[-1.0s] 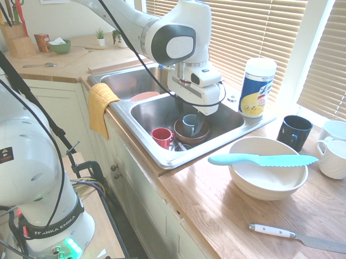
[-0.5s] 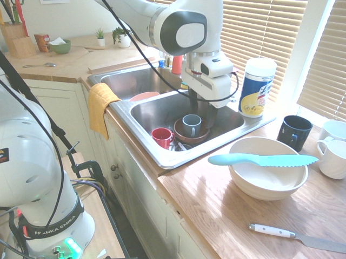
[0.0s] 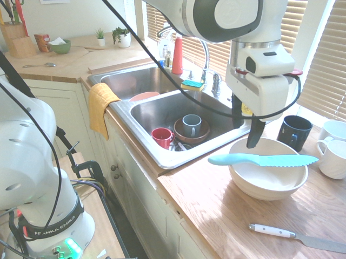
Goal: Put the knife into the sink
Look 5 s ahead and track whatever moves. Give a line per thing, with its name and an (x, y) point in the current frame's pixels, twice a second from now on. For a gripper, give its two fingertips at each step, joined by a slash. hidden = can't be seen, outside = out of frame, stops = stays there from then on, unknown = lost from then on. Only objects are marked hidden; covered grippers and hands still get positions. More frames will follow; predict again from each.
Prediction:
light blue plastic knife: (263, 160) (263, 160) (262, 160) (262, 160) (260, 159) (256, 149) (226, 106) (189, 96) (180, 116) (191, 133) (191, 143)
gripper: (251, 143)/(237, 125) (247, 168)/(235, 148) (249, 174)/(237, 152) (251, 168)/(242, 152) (246, 165)/(242, 158) (246, 152)/(243, 149) (227, 103)/(224, 101) (181, 94)/(178, 93) (180, 118)/(176, 117) (193, 132)/(190, 131) (193, 143)/(190, 142)

